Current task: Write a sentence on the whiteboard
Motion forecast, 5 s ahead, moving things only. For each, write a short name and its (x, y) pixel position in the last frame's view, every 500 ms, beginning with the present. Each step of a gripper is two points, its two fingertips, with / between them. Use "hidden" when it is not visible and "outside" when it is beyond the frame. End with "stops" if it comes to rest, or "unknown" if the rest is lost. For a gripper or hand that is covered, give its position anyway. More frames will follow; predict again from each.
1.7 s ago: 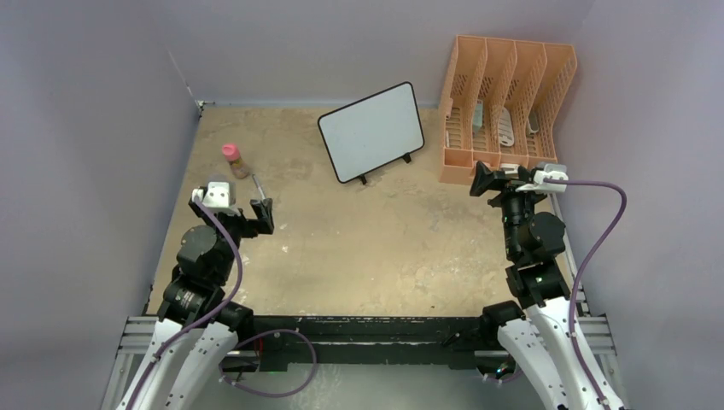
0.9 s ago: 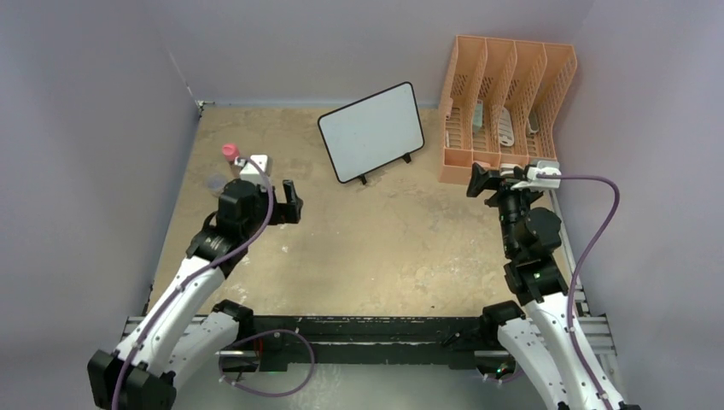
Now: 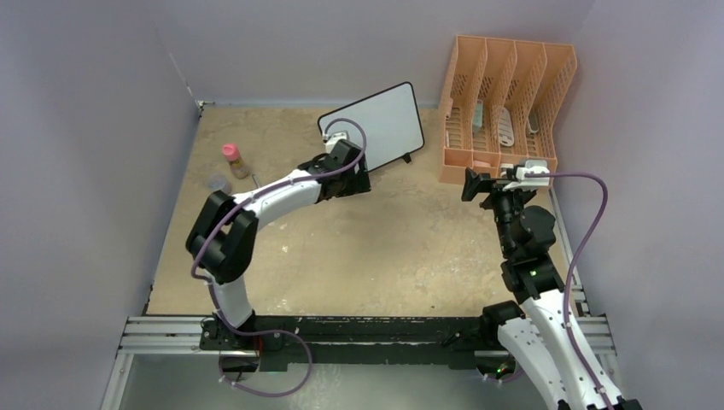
black-framed whiteboard: (371, 131) (371, 131) (371, 131) (371, 131) (371, 130) (360, 150) (353, 181) (354, 205) stops
robot's left gripper: (335, 190)/(364, 186) (351, 183)/(364, 180) (355, 182)/(367, 180) (358, 178)/(372, 175) (356, 179)/(362, 177) (342, 197)/(346, 196) (333, 231)/(337, 230) (338, 255)/(342, 254) (341, 262)/(347, 260) (333, 256)/(358, 250) (302, 199)/(336, 196)

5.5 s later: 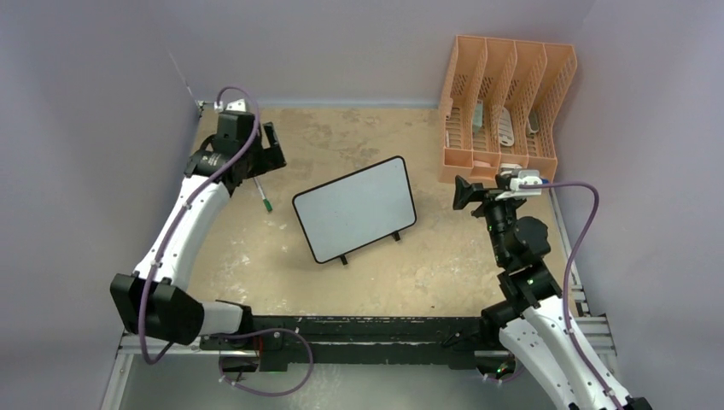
white marker: (261, 191) (261, 191) (261, 191) (261, 191) (261, 191) (261, 191) (262, 192) (266, 191) (273, 158) (314, 141) (349, 144)
green marker cap: (268, 206) (268, 206) (268, 206) (268, 206) (268, 206) (268, 206) (269, 207) (271, 212) hidden (322, 154) hidden
robot's left gripper: (246, 170)/(280, 160) (252, 207)/(276, 196) (261, 210)/(271, 206) (261, 208)/(268, 204) (265, 207)/(269, 205) (266, 208)/(273, 206) (268, 208)/(272, 207) (272, 211)/(275, 209) (270, 182)/(273, 181) (299, 157)/(302, 158) (329, 160)/(332, 163)
robot's right gripper: (457, 175)/(494, 174) (460, 177)/(496, 177) (462, 176)/(499, 176) (460, 176)/(497, 175) (461, 176)/(498, 175) (461, 176)/(498, 175) (461, 176)/(498, 175) (456, 177)/(493, 174) (439, 166)/(474, 157) (414, 159)/(446, 147) (400, 155)/(426, 141)

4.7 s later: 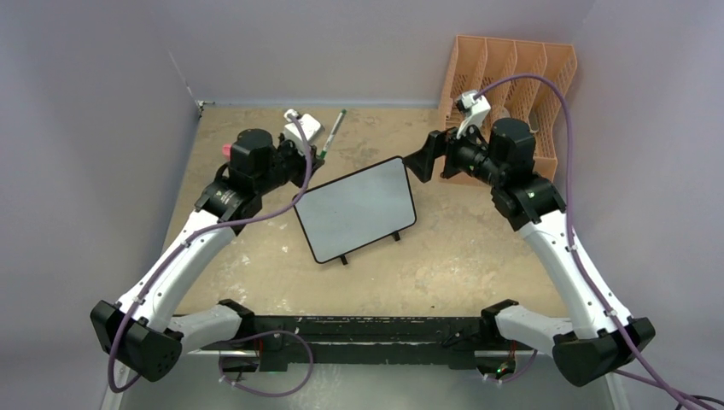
white marker: (333, 134) (364, 153) (382, 164) (384, 168) (385, 171) (385, 173) (385, 190) (385, 199) (386, 204) (387, 208) (386, 211)
green marker cap: (322, 154) hidden hidden (363, 172) (363, 172) (363, 173) (365, 189) (365, 199) (366, 204) (367, 208) (366, 212)
robot's left gripper: (320, 157)/(323, 160) (343, 167)/(345, 171) (355, 171)/(356, 175) (358, 172)/(359, 176) (360, 173)/(361, 177) (360, 173)/(361, 176) (339, 164)/(351, 191) (357, 189)/(362, 213) (370, 203)/(371, 215) (373, 212)/(372, 216) (371, 214)/(370, 217)
robot's right gripper: (404, 158)/(432, 145) (394, 156)/(416, 142) (388, 164)/(403, 155) (389, 168)/(394, 165) (389, 170)/(392, 168) (389, 170)/(390, 169) (394, 189)/(396, 187) (397, 198)/(398, 195) (396, 204)/(396, 200) (395, 208)/(396, 204) (394, 210)/(395, 206)

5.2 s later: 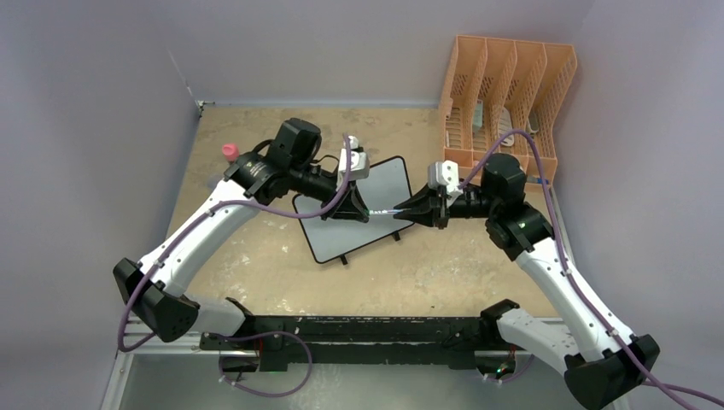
white marker: (385, 212) (397, 204) (425, 165) (451, 143) (452, 145) (446, 150) (443, 152) (437, 153) (425, 155) (408, 161) (393, 171)
green marker cap: (364, 213) (342, 210) hidden hidden hidden hidden hidden hidden (380, 282) stops
robot's left gripper: (368, 215)/(368, 218) (346, 209)/(346, 212) (354, 223)/(355, 226) (380, 249)/(381, 252) (386, 271)/(387, 274) (383, 278)/(385, 281) (382, 276)/(386, 285) (377, 219)/(397, 245) (321, 164)/(349, 182) (270, 161)/(295, 166) (285, 191)/(299, 197)
robot's right gripper: (395, 213)/(395, 209) (410, 206)/(411, 202) (441, 166)/(444, 163) (458, 154)/(461, 153) (454, 156)/(457, 155) (450, 159)/(453, 158) (448, 160)/(451, 159) (444, 160)/(447, 159) (426, 161)/(429, 160) (415, 163)/(418, 161) (402, 177)/(404, 175)

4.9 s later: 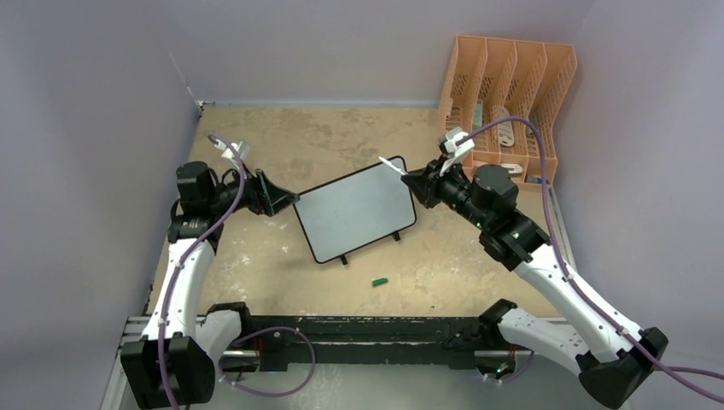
white marker: (396, 169) (376, 185) (358, 196) (347, 202) (333, 214) (331, 221) (326, 220) (321, 221) (318, 219) stops
robot's left gripper: (283, 189)/(298, 195) (295, 189)/(301, 195) (300, 192)/(303, 195) (303, 197)/(304, 198) stops
robot's right gripper: (404, 174)/(406, 173) (382, 189)/(384, 187) (363, 198)/(366, 196) (351, 210)/(353, 209) (337, 218)/(340, 216) (334, 224)/(337, 223) (329, 223)/(332, 222) (322, 224)/(325, 223) stops

